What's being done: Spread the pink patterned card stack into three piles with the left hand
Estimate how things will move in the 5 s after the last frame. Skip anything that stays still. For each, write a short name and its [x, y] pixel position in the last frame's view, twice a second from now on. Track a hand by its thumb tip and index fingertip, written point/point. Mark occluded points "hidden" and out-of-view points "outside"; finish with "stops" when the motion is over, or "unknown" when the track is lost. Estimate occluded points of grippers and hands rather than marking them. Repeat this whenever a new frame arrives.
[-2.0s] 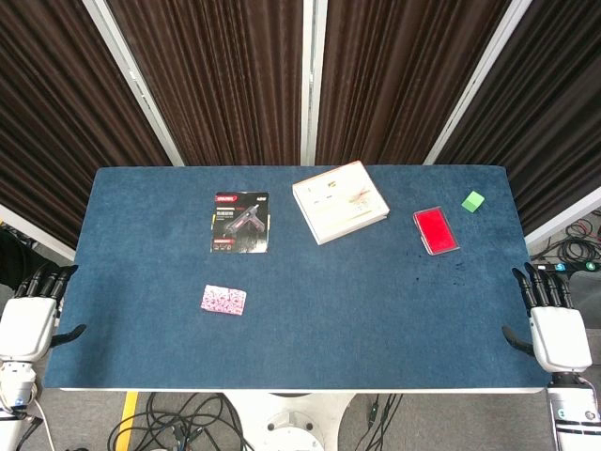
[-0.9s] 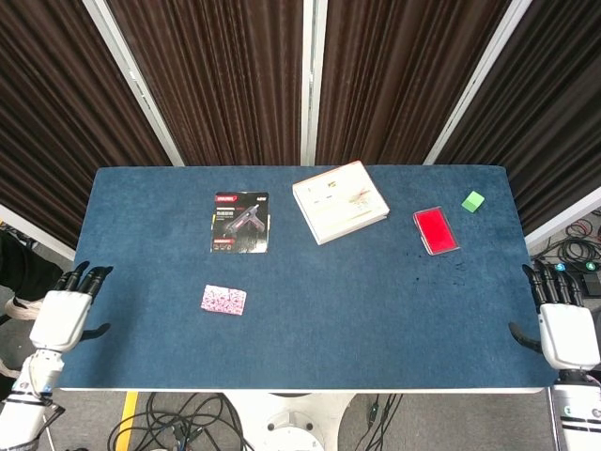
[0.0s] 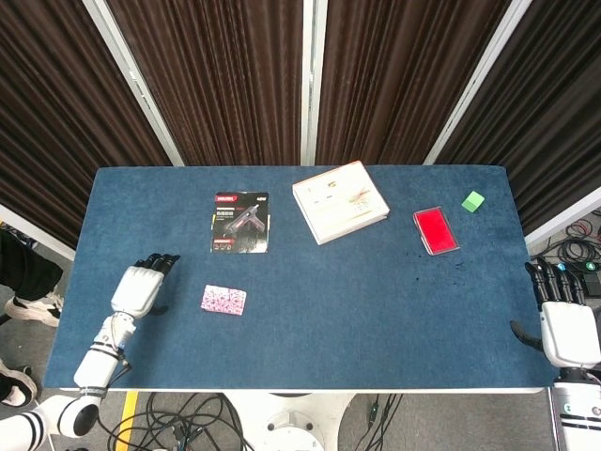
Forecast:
left robot hand: [168, 308]/[180, 256] [184, 316]/[200, 268] [199, 319]/[217, 274] [206, 319]/[223, 275] [212, 319]/[229, 277] [216, 317]/[232, 280] [217, 315]/[231, 281] stops
right robot hand: [511, 321]/[525, 263] [512, 321]/[527, 262] [515, 318]/[533, 260] [520, 316]/[542, 259] [524, 316]/[548, 258] [526, 315]/[552, 257] stops

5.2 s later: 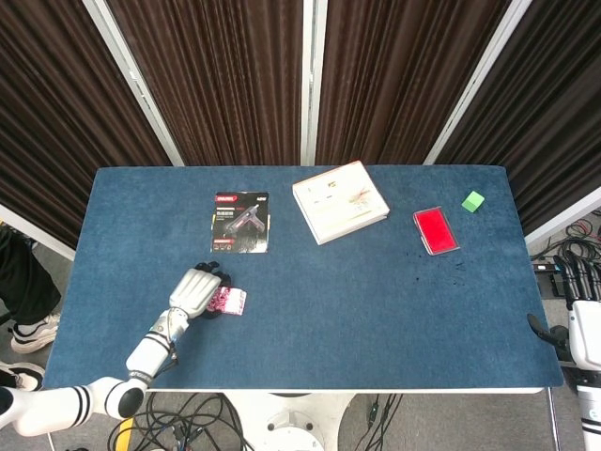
pink patterned card pile: [224, 300] [222, 298] [203, 283] [184, 270] [177, 267] [178, 269] stops
left robot hand: [221, 313]/[229, 284] [220, 312]/[228, 283] [200, 299]/[208, 269] [181, 286]/[189, 256] [176, 282]/[181, 253] [177, 283]/[182, 256] [179, 284]/[183, 256] [182, 290]/[188, 259] [195, 304]/[204, 271] [212, 316]/[223, 285] [216, 315]/[227, 284]

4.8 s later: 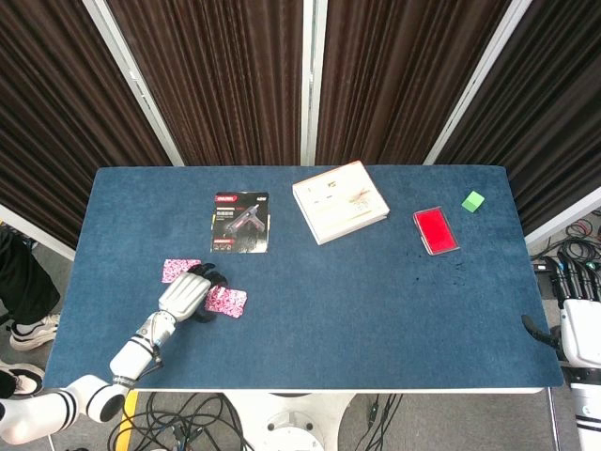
pink patterned card pile: [225, 302] [225, 302] [225, 302] [225, 301] [225, 301] [223, 299] [213, 296] [185, 293] [161, 300] [164, 308] [168, 308]
left robot hand: [215, 316]/[226, 285] [217, 315]/[228, 284] [219, 315]/[229, 286] [222, 314]/[231, 287] [222, 313]/[231, 287] [221, 312]/[229, 285] [211, 310]/[218, 283] [182, 309]/[188, 281] [159, 316]/[162, 287] [162, 323]/[166, 293] [162, 321]/[167, 284]

